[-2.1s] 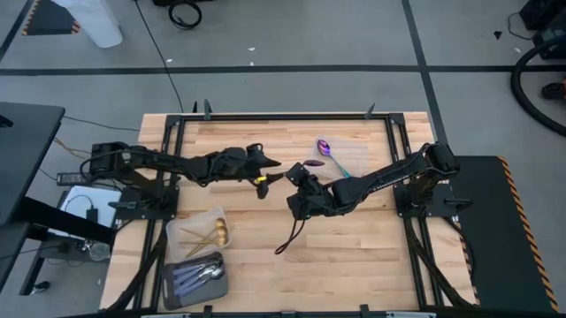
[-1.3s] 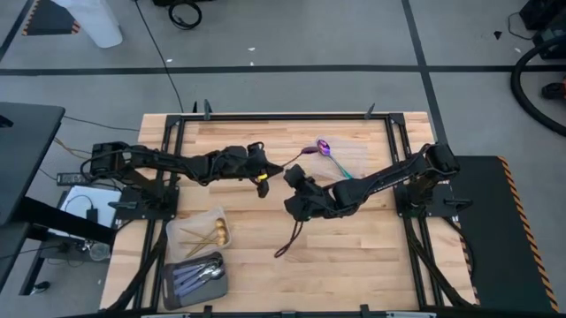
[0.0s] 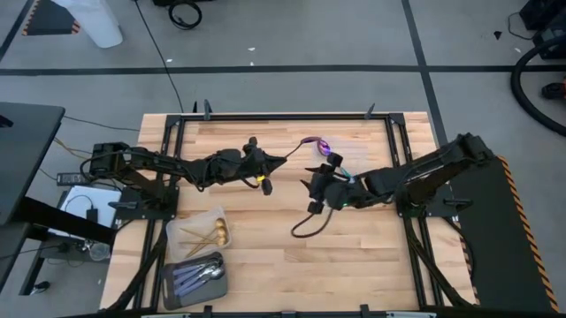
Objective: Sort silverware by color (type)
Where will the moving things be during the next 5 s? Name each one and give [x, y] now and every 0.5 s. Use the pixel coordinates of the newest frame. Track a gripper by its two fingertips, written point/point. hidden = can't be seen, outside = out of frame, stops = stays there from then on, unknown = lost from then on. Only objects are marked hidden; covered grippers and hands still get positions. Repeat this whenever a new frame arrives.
iridescent spoon: [303, 145] [305, 153] [304, 146] [297, 141] [295, 139] [296, 139] [297, 144] [298, 150] [304, 153] [319, 153] [333, 154]
robot's left gripper: [286, 159]/[286, 160] [290, 166]/[290, 167] [287, 160]/[288, 160] [280, 155]/[281, 156] [277, 152]/[278, 152] [278, 149]/[278, 149] [280, 150]/[281, 151] [278, 151]/[286, 161] [277, 158]/[283, 166] [276, 168]/[282, 176] [272, 175]/[277, 183]
robot's right gripper: [301, 178]/[305, 167] [301, 171]/[305, 160] [294, 161]/[297, 152] [282, 153]/[286, 144] [283, 143]/[285, 138] [283, 144]/[284, 140] [282, 144]/[283, 144] [282, 150]/[282, 149] [289, 154]/[289, 154] [297, 153]/[297, 153] [313, 150]/[313, 150]

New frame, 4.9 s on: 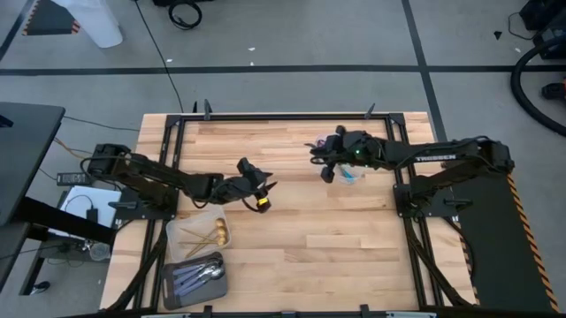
robot's left gripper: [273, 174]/[277, 182] [270, 171]/[274, 180] [271, 173]/[274, 183] [271, 168]/[274, 177] [269, 171]/[272, 180] [256, 174]/[258, 184] [258, 181]/[259, 191] [242, 174]/[244, 182] [229, 170]/[231, 178] [225, 175]/[226, 184] [222, 172]/[224, 181]
robot's right gripper: [310, 151]/[310, 151] [330, 152]/[330, 152] [340, 159]/[340, 159] [339, 160]/[339, 160] [335, 162]/[335, 162] [337, 160]/[340, 158] [331, 149]/[333, 146] [326, 152]/[327, 148] [333, 155]/[334, 151] [345, 161]/[346, 157] [346, 167]/[346, 163]

